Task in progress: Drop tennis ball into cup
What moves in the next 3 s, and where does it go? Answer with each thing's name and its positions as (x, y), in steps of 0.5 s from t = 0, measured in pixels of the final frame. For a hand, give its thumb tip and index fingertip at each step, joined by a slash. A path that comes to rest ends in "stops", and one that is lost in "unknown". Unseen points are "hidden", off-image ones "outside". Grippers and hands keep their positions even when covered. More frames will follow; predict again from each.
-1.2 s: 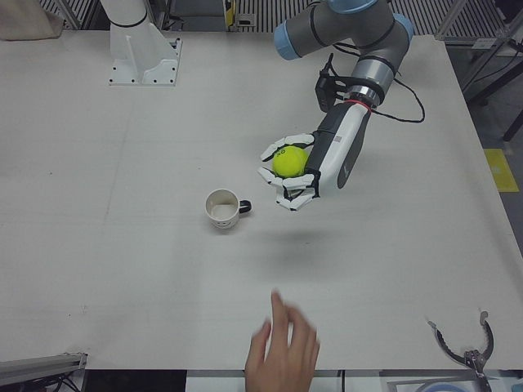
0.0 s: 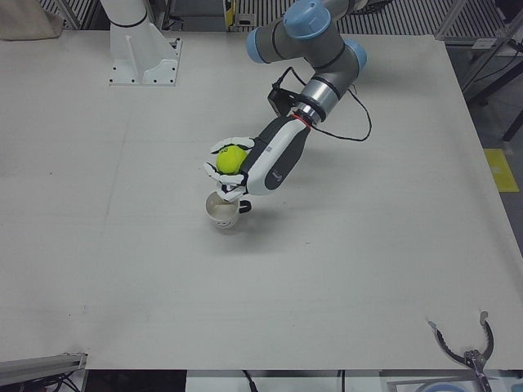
yellow tennis ball: (232, 161) (221, 163) (211, 164) (208, 167) (210, 169) (215, 186) (220, 206)
robot hand: (212, 152)/(204, 164) (202, 153)/(195, 165) (193, 154)/(186, 166) (193, 157)/(180, 180) (196, 160)/(175, 201) (210, 163)/(191, 213) (225, 165)/(211, 223)

